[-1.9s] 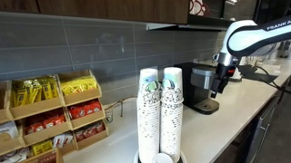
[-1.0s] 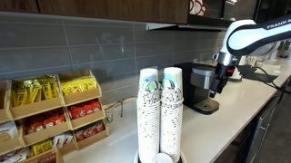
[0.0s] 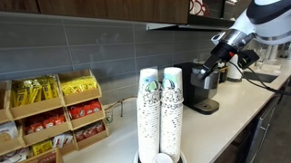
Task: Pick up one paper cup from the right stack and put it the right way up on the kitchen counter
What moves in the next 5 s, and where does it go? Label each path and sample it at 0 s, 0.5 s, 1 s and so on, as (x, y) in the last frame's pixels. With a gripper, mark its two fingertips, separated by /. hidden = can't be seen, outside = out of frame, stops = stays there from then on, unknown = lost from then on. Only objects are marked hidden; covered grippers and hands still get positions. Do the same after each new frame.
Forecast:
gripper: (200, 81)/(198, 79) (197, 81)/(196, 78) (191, 75)/(195, 72) (186, 75)/(193, 72) (186, 75)/(193, 72) (183, 76)/(191, 74) (178, 79)/(188, 79) (175, 78)/(186, 81) (172, 78)/(180, 82) (170, 76)/(177, 80) (168, 74)/(173, 77)

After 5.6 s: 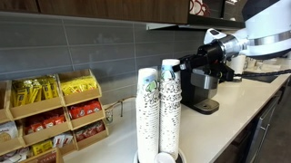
patterned paper cup: (170, 77) (170, 80) (170, 84) (171, 82) (171, 76) (172, 74) (174, 59) (177, 48) (186, 51) (196, 62) (202, 68)
gripper: (168, 68)/(173, 71) (168, 71)/(172, 73) (168, 71)/(173, 74) (167, 71)/(172, 73) (169, 61)/(174, 63) (169, 63)/(174, 64) (170, 52)/(175, 52) (173, 31)/(178, 30) (178, 35)/(182, 36) (183, 49)/(186, 52) (185, 50)/(188, 53)

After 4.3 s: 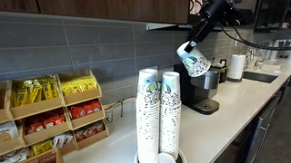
patterned paper cup: (193, 60) (200, 66) (210, 78) (225, 104) (226, 113) (217, 128) (212, 133) (210, 135) stops
gripper: (184, 49)/(187, 52) (183, 48)/(186, 50) (201, 70)/(204, 75) (212, 98)/(216, 104) (212, 103)/(216, 109) (205, 124)/(209, 131) (198, 128)/(202, 136) (197, 127)/(202, 139) (196, 127)/(202, 139) (200, 117)/(203, 128) (218, 117)/(217, 123)

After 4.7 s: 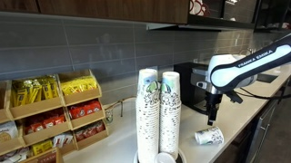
patterned paper cup: (210, 136) (210, 136) (210, 136) (210, 136) (210, 136) (208, 135) (209, 133) (208, 131) (206, 129) (202, 133) (202, 134)
gripper: (207, 116)/(209, 125) (221, 119)/(219, 124) (223, 127)/(218, 127) (220, 131)/(214, 129) (217, 133)/(211, 129) (213, 133)/(211, 132) (209, 130)/(209, 130) (209, 127)/(209, 128) (206, 124)/(206, 125) (203, 127)/(203, 128) (202, 121)/(203, 128)

